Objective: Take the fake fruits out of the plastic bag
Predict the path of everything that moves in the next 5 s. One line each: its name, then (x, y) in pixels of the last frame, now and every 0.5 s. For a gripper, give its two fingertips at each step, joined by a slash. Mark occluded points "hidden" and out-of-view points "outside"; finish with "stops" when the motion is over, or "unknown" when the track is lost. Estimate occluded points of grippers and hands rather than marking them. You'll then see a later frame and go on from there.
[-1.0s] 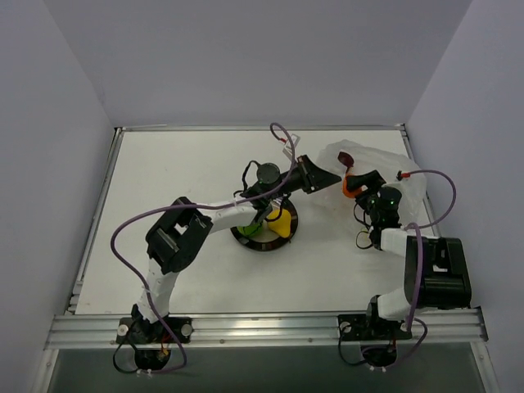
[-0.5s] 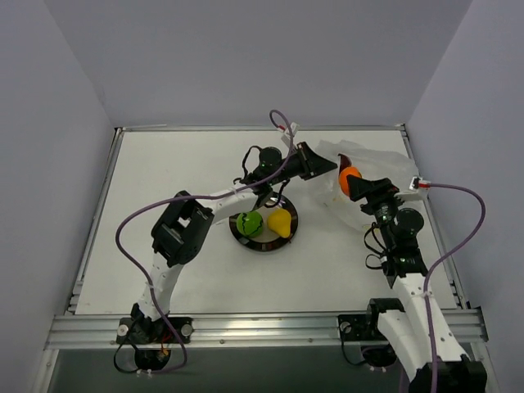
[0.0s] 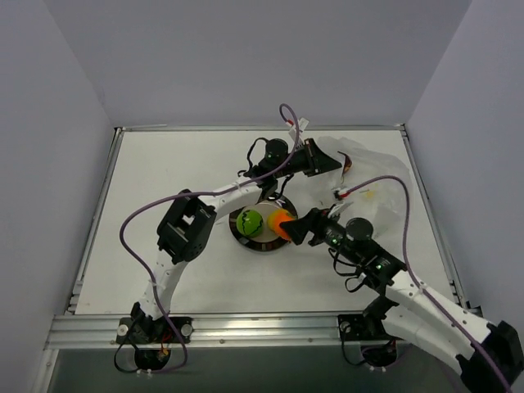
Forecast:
orange fake persimmon: (284, 226) (271, 237) (269, 236) stops
translucent plastic bag with lemon prints: (360, 183) (361, 188) (361, 189) (361, 189) (361, 188) (366, 186) (378, 183) (378, 181) (369, 180) stops
yellow fake pear: (279, 222) (280, 219) (279, 213) (277, 208) stops
robot's left gripper: (341, 165)/(341, 165) (337, 175)/(337, 175) (336, 175)/(336, 175) (335, 174)/(335, 174) (335, 174)/(335, 174) (339, 174)/(339, 174) (350, 184)/(350, 184) (353, 199)/(353, 199) (344, 193)/(344, 193) (337, 186)/(337, 186) (341, 158)/(341, 158)
robot's right gripper: (283, 224)/(297, 220) (263, 240)/(281, 236) (263, 231)/(282, 226) (257, 234)/(281, 227) (283, 222)/(289, 221) (344, 198)/(345, 199) (349, 186)/(359, 192) (338, 165)/(357, 178) (328, 154)/(345, 165) (338, 164)/(346, 173) (345, 181)/(354, 189)

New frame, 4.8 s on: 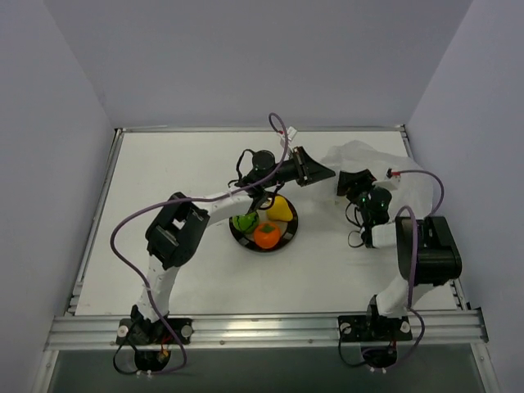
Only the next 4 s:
dark red fake apple: hidden (376, 176) (334, 195) (281, 201) hidden hidden hidden (259, 198) (259, 198)
translucent plastic bag with lemon prints: (377, 182) (366, 179) (363, 173) (360, 177) (357, 182) stops
robot's left gripper: (335, 173)/(335, 173) (348, 155)/(348, 155) (339, 165)/(353, 162) (275, 132)/(296, 137) (178, 208)/(206, 211) (167, 219)/(195, 223) (167, 219)/(196, 223) (167, 219)/(196, 223) (145, 218)/(175, 220)
robot's right gripper: (340, 173)/(348, 181) (371, 170)/(382, 178) (338, 184)/(350, 188) (267, 201)/(283, 199) (252, 190)/(269, 188) (249, 190)/(265, 188) (246, 190)/(271, 188) (254, 167)/(284, 166) (362, 185)/(385, 189)

